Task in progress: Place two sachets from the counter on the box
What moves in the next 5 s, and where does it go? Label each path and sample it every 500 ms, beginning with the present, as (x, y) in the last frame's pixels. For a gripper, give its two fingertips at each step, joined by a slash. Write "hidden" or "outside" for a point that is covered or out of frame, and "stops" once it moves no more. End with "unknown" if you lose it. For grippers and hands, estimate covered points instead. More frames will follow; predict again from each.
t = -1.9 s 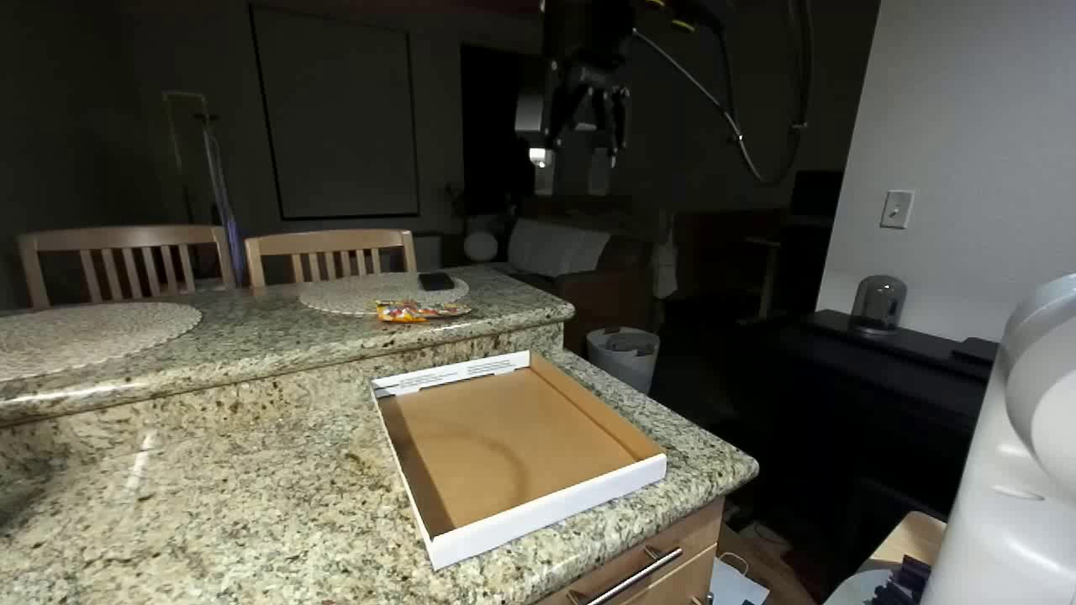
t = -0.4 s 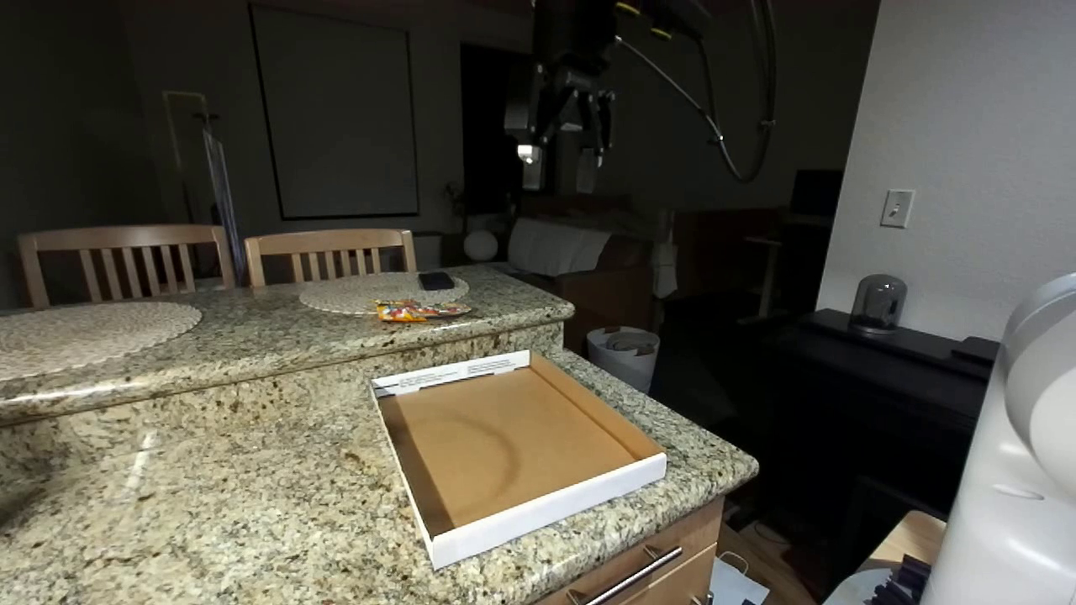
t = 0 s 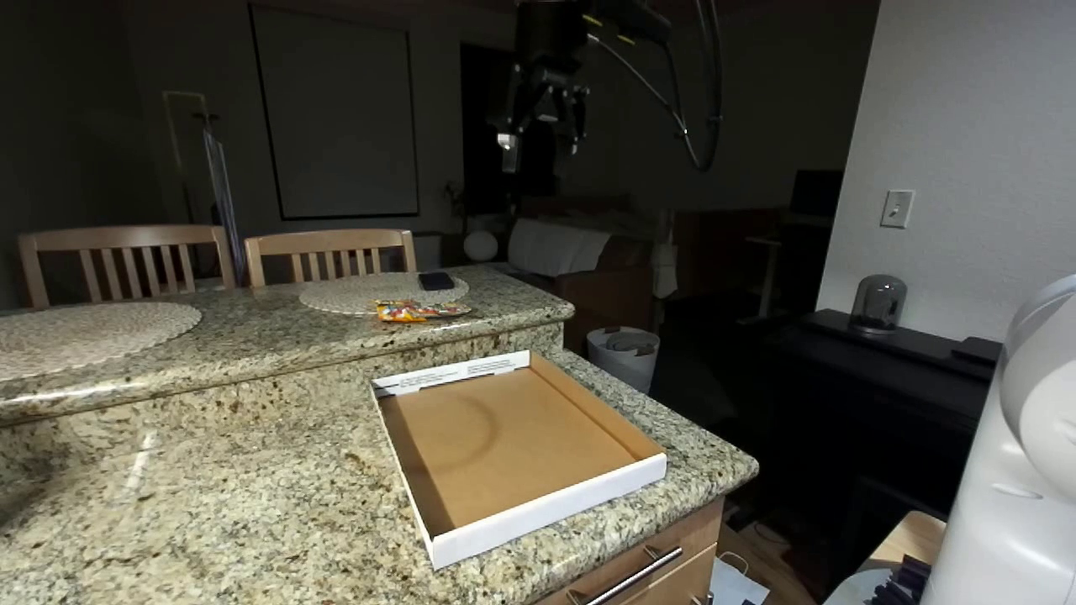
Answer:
colorful yellow candy sachet: (439, 311) (439, 311) (439, 311) (439, 311) (439, 311) (439, 311) (439, 311) (439, 311) (439, 311) (445, 311) (462, 311)
gripper: (560, 175)/(513, 173) (528, 171)/(483, 174) (526, 171)/(480, 174) (495, 188)/(447, 190) (460, 203)/(410, 205) (457, 250)/(411, 253) (452, 253)/(406, 257) (456, 285)/(412, 292) (454, 301)/(414, 313) (466, 308)/(440, 321) (462, 314)/(454, 318)

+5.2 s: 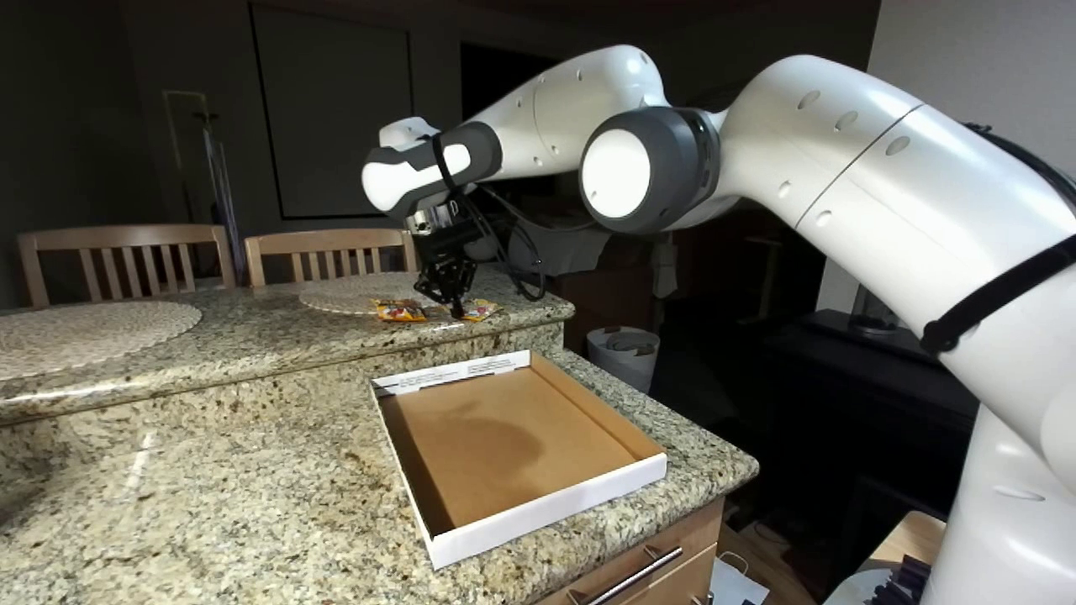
colorful yellow candy sachet: (471, 311) (472, 307) (472, 306) (472, 306) (474, 306) (481, 304) (483, 304) (485, 306) (495, 308) (500, 302) (498, 285)
gripper: (461, 316)/(459, 317) (457, 305)/(455, 306) (455, 287)/(450, 289) (471, 311)/(448, 323) (479, 287)/(444, 306) (490, 286)/(456, 306) (492, 289)/(458, 310) (486, 301)/(467, 314) (489, 313)/(487, 315) (486, 307)/(486, 308) (478, 258)/(477, 258)

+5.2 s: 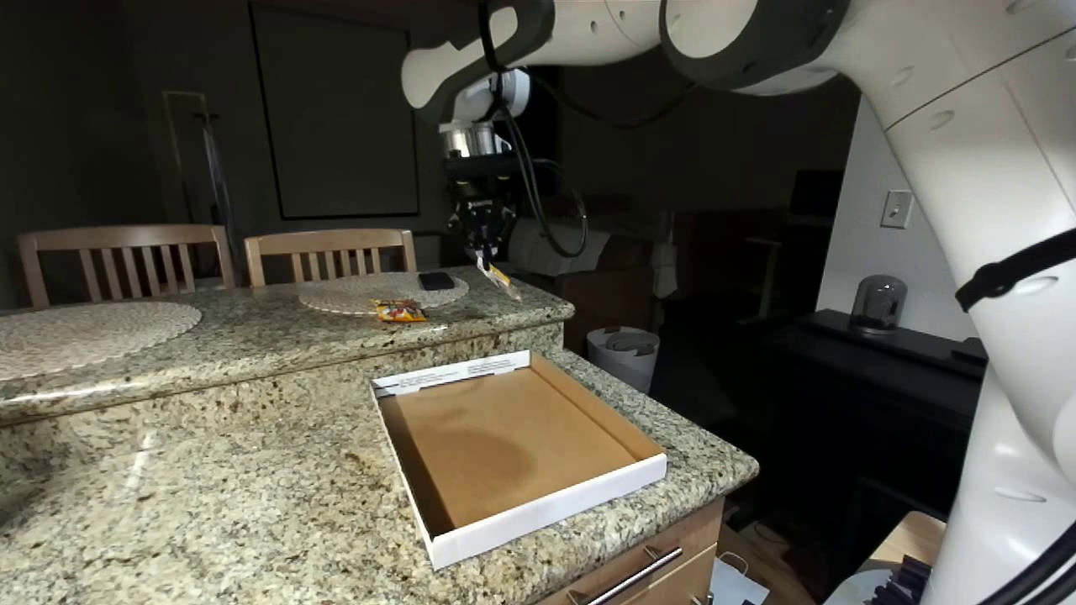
colorful yellow candy sachet: (498, 279) (519, 377) (540, 476) stops
gripper: (491, 270)/(491, 270) (523, 341)/(522, 341) (533, 344)/(507, 356) (489, 279)/(437, 289) (447, 281)/(397, 294) (415, 281)/(372, 302) (407, 296)/(368, 317) (411, 298)/(371, 320) (432, 300)/(395, 324) (436, 308)/(414, 322) (425, 323)/(422, 324)

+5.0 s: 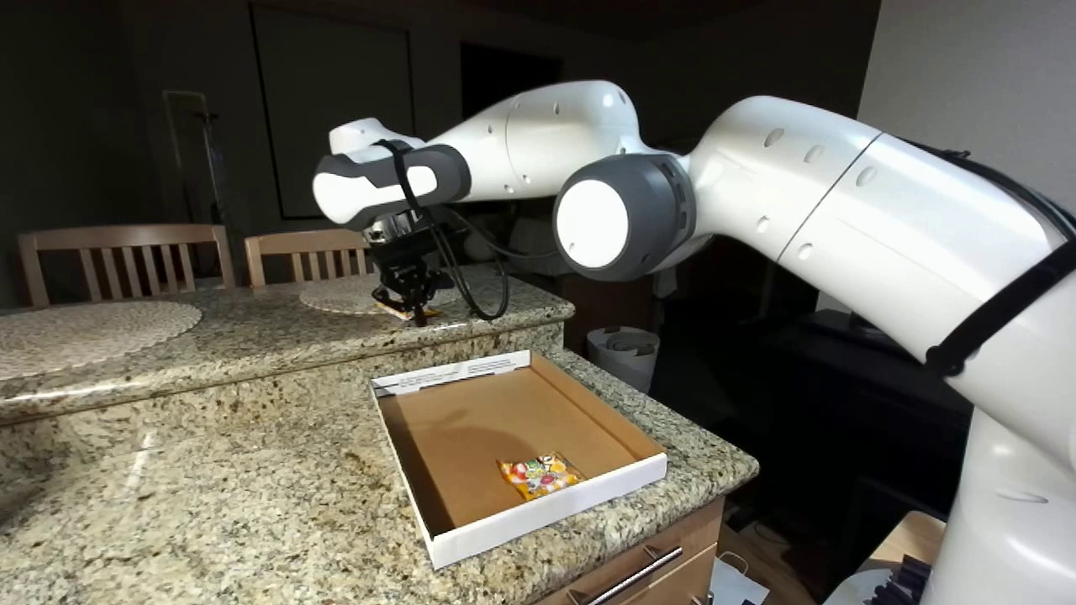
gripper: (425, 323)/(422, 324) (423, 316)/(416, 319) (435, 309)/(408, 323) (440, 282)/(398, 295) (465, 271)/(423, 269) (464, 292)/(422, 279) (446, 319)/(401, 299) (443, 320)/(399, 300) (424, 316)/(384, 294) (437, 315)/(398, 295) (442, 320)/(401, 305)

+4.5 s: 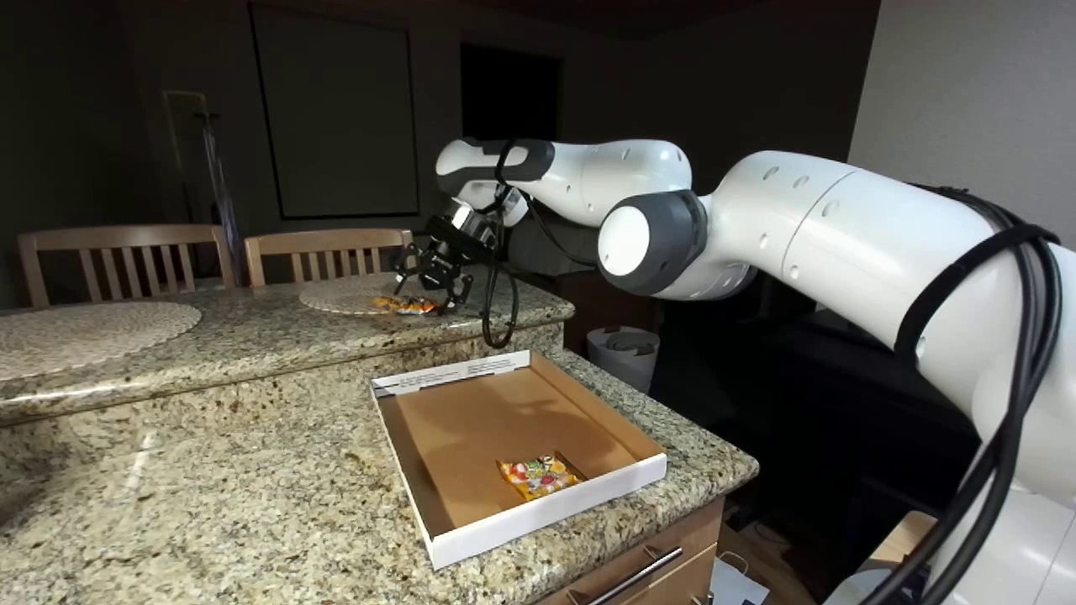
orange-yellow candy sachet: (405, 306) (403, 306) (402, 306) (400, 307) (400, 309) (407, 313) (414, 314) (414, 296) (414, 274) (421, 229) (433, 192)
gripper: (438, 316)/(400, 296) (442, 320)/(401, 305) (435, 322)/(401, 311) (422, 321)/(409, 317) (413, 319)/(411, 318) (419, 307)/(417, 306) (434, 325)/(432, 324) (428, 301)/(426, 300) (429, 279)/(427, 278) (431, 236)/(429, 235) (432, 187)/(430, 185)

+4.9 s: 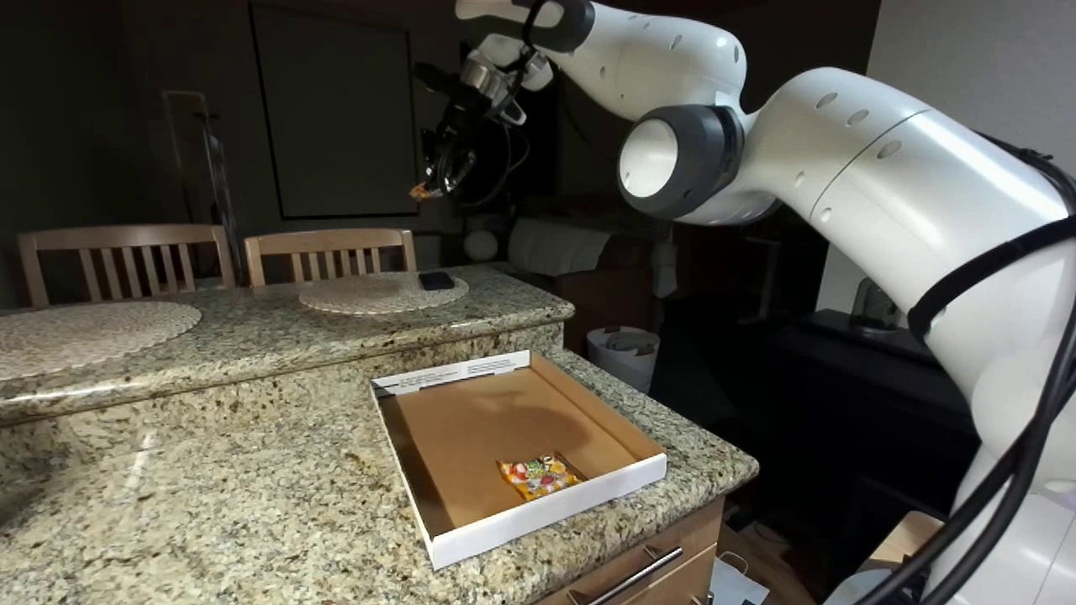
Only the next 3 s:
orange-yellow candy sachet: (427, 190) (469, 206) (512, 221) (543, 255) (553, 325) (564, 395) (570, 437)
gripper: (432, 193)/(430, 192) (448, 163)/(446, 162) (491, 136)/(488, 137) (550, 74)/(527, 94) (597, 20)/(545, 73) (620, 6)/(559, 59) outside/(540, 20)

